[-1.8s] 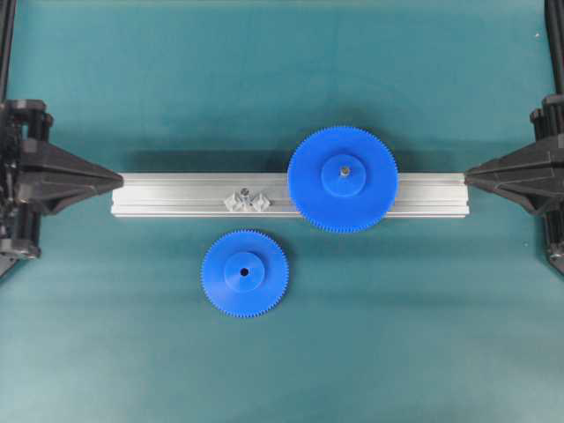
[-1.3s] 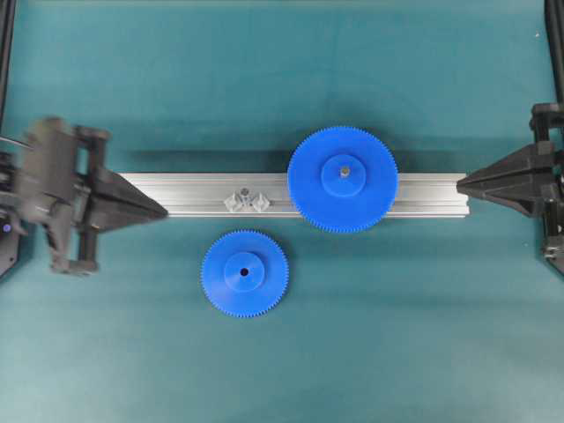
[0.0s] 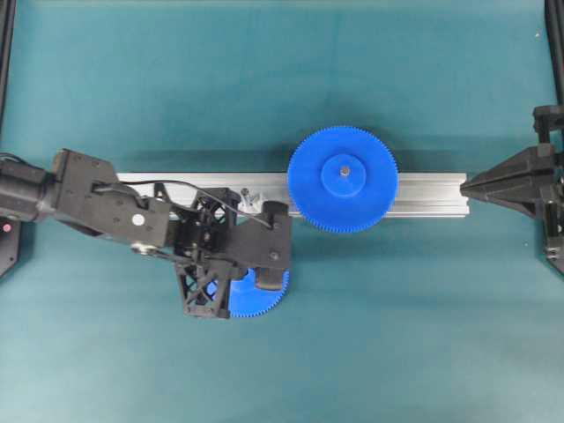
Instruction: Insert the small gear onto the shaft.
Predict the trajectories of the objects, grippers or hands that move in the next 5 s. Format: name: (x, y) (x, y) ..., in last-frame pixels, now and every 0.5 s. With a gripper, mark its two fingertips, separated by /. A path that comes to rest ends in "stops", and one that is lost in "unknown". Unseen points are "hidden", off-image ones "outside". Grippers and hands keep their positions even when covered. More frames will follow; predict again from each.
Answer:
small blue gear: (245, 273) (245, 273) (245, 273) (245, 273) (245, 273) (245, 273) (245, 273) (245, 272) (246, 268) (245, 244) (244, 198)
robot's left gripper: (246, 266)/(245, 270) (245, 266)/(244, 270) (248, 267)/(247, 272) (250, 241)/(246, 299) (253, 243)/(248, 300) (251, 245)/(247, 301) (251, 248)/(247, 297) (250, 252)/(246, 295) (253, 246)/(249, 291) (254, 215)/(249, 263) (246, 162)/(242, 211)
robot's right gripper: (464, 191)/(464, 186) (464, 188)/(464, 182) (464, 187)/(464, 181) (464, 187)/(464, 181) (467, 187)/(467, 181) (467, 187)/(467, 181) (467, 187)/(467, 182) (469, 186)/(469, 181) (469, 186)/(469, 180) (470, 187)/(470, 181) (474, 184)/(474, 179)

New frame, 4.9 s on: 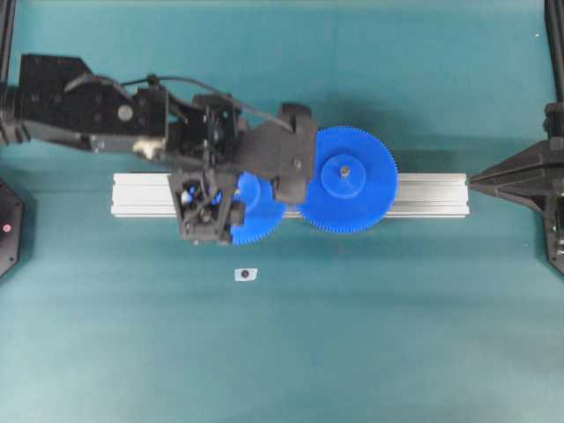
robot's left gripper: (245, 169)/(241, 218) (251, 156)/(247, 205) (254, 155)/(250, 204) (255, 157)/(251, 205) (251, 167)/(248, 213) (251, 170)/(249, 215) (250, 160)/(249, 204) (245, 159)/(244, 203) (241, 160)/(241, 203) (242, 160)/(242, 204) (246, 151)/(247, 208)

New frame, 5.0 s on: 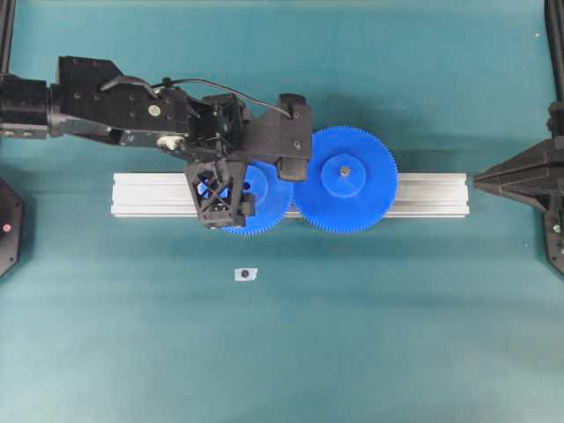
robot's left gripper: (246, 152)/(247, 208) (243, 149)/(243, 206) (253, 134)/(254, 194) (248, 142)/(250, 201) (247, 148)/(250, 206) (249, 156)/(251, 219) (200, 156)/(201, 216) (104, 162)/(100, 207) (74, 177)/(69, 215) (78, 194)/(73, 229) (82, 203)/(78, 236)
robot's right gripper: (478, 184)/(477, 178) (478, 184)/(478, 178) (478, 184)/(477, 178) (478, 184)/(478, 178) (478, 184)/(477, 178) (483, 188)/(482, 182) (486, 199)/(485, 194) (484, 204)/(483, 199) (482, 211)/(482, 206) stops

